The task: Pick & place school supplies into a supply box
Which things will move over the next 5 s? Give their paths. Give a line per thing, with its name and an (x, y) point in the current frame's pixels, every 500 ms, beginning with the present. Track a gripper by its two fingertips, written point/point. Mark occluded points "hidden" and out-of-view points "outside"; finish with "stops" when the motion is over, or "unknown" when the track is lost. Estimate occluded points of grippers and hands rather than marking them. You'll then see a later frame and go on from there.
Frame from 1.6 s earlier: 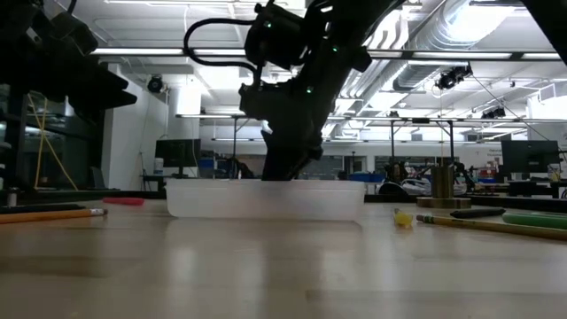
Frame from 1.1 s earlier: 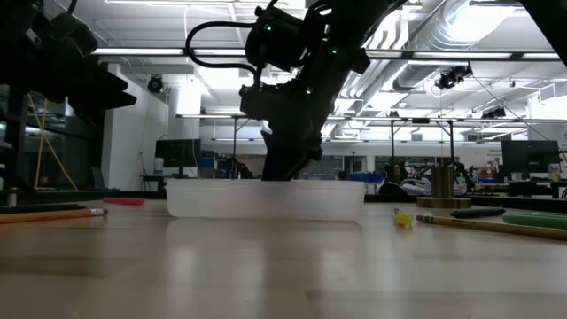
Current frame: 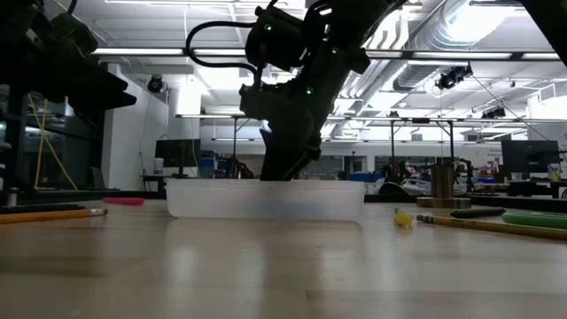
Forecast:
robot's right gripper: (260, 194)/(264, 195) (258, 165)/(262, 168) (292, 135)/(297, 141) (327, 131)/(331, 138) (363, 137)/(364, 142) (389, 137)/(387, 141) (389, 139)/(389, 143) (401, 142)/(404, 144) (409, 144)/(414, 146) (426, 146)/(432, 146) (465, 140)/(477, 142)

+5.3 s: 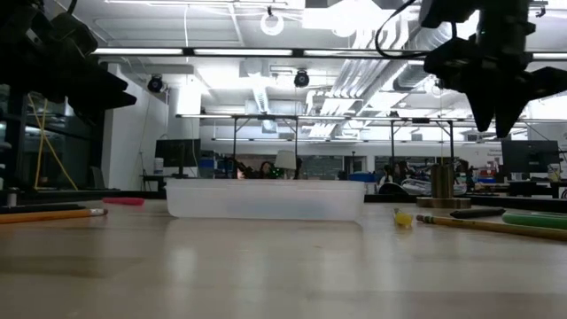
robot's right gripper: (482, 134)/(496, 138) (460, 166)/(476, 172) (441, 165)/(455, 172) (436, 163)/(442, 168) (454, 158)/(447, 164) (452, 155)/(445, 161) (421, 144)/(415, 153) (404, 160)/(394, 165) (402, 186)/(390, 188) stops

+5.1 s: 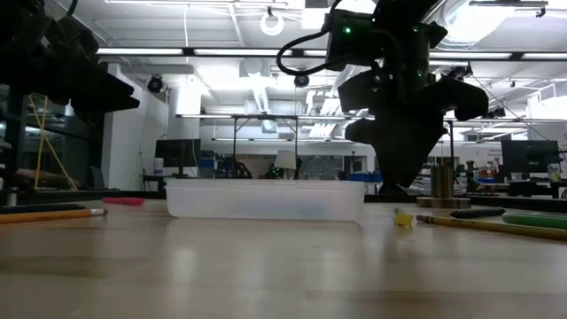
yellow highlighter: (402, 218) (402, 218) (399, 217) (382, 215) (371, 213) (374, 210) (387, 198) (351, 149) (290, 91) (247, 47) (210, 5)
translucent plastic supply box: (266, 199) (266, 199) (266, 199) (261, 199) (236, 197) (226, 197) stops
robot's left gripper: (139, 108)/(134, 95) (139, 108)/(134, 95) (139, 108)/(134, 95) (139, 108)/(133, 95) (139, 108)/(133, 95) (139, 108)/(133, 95) (139, 108)/(134, 95) (140, 107)/(134, 95) (141, 102)/(135, 88) (146, 77)/(140, 58) (147, 47)/(138, 24)
robot's right gripper: (402, 189)/(390, 190) (402, 208)/(390, 208) (402, 209)/(389, 208) (401, 226)/(389, 224) (397, 226)/(392, 225) (407, 224)/(407, 224) (423, 202)/(423, 202) (379, 159)/(379, 159) (316, 104)/(316, 104) (247, 52)/(247, 52) (217, 21)/(217, 21)

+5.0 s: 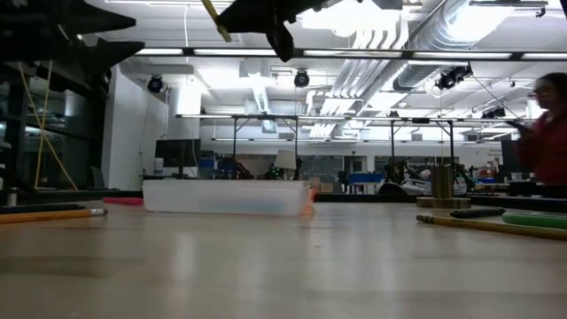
yellow highlighter: (210, 5) (192, 4) (177, 8) (178, 10) (179, 11) (179, 13) (177, 14) (176, 10) stops
robot's left gripper: (147, 47)/(138, 24) (148, 30)/(139, 6) (156, 29)/(148, 5) (166, 19)/outside outside (195, 4)/outside (178, 20)/outside (171, 40)/(168, 20) (182, 38)/(180, 17) (185, 35)/(183, 14) (192, 28)/(192, 9)
robot's right gripper: (217, 21)/(217, 21) (191, 22)/(191, 22) (177, 25)/(177, 25) (177, 26)/(177, 26) (178, 30)/(178, 30) (178, 32)/(178, 32) (178, 33)/(178, 33) (176, 27)/(176, 27) (176, 27)/(176, 27) (175, 25)/(175, 25) (173, 22)/(173, 22)

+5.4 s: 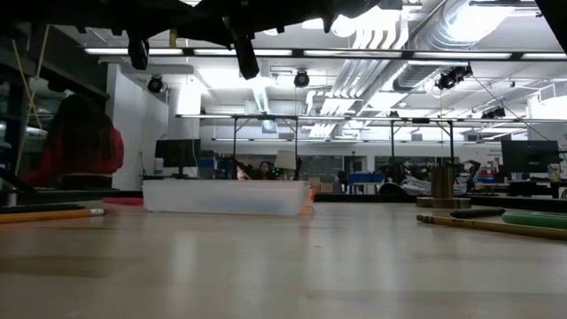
yellow highlighter: (175, 7) (175, 10) (175, 20) (170, 38) (162, 58) (159, 68) (169, 59) (202, 61) (219, 108) (212, 141) (204, 159)
robot's left gripper: (195, 14)/(195, 11) (195, 14)/(195, 11) (195, 27)/(195, 24) (193, 41)/(193, 38) (183, 65)/(183, 63) (177, 81)/(177, 79) (186, 62)/(187, 61) (220, 76)/(220, 76) (231, 121)/(231, 121) (223, 154)/(223, 154) (210, 176)/(208, 177)
robot's right gripper: (172, 22)/(172, 22) (172, 20)/(172, 22) (172, 17)/(176, 27) (182, 34)/(184, 43) (196, 66)/(197, 68) (214, 85)/(214, 85) (222, 48)/(222, 48) (240, 43)/(240, 43) (253, 67)/(253, 67) (261, 76)/(261, 76) (262, 85)/(262, 85)

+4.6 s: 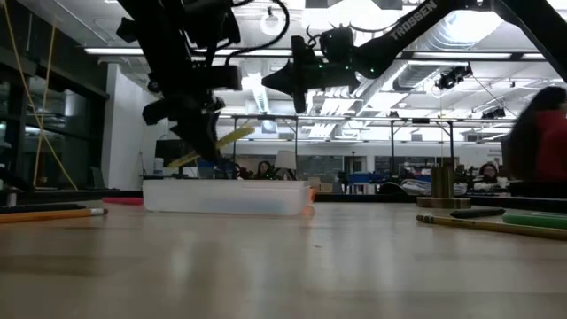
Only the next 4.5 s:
yellow highlighter: (211, 147) (203, 162) (206, 168) (208, 168) (209, 167) (209, 167) (211, 166) (215, 167) (220, 168) (220, 168)
robot's left gripper: (221, 161)/(220, 162) (210, 175)/(209, 177) (214, 183)/(212, 185) (214, 183)/(211, 185) (217, 182)/(214, 184) (217, 182)/(215, 184) (217, 182)/(214, 184) (225, 179)/(222, 181) stops
robot's right gripper: (261, 79)/(261, 79) (262, 85)/(262, 85) (264, 82)/(264, 82) (285, 73)/(285, 73) (307, 57)/(307, 57) (342, 53)/(342, 53) (377, 61)/(377, 61) stops

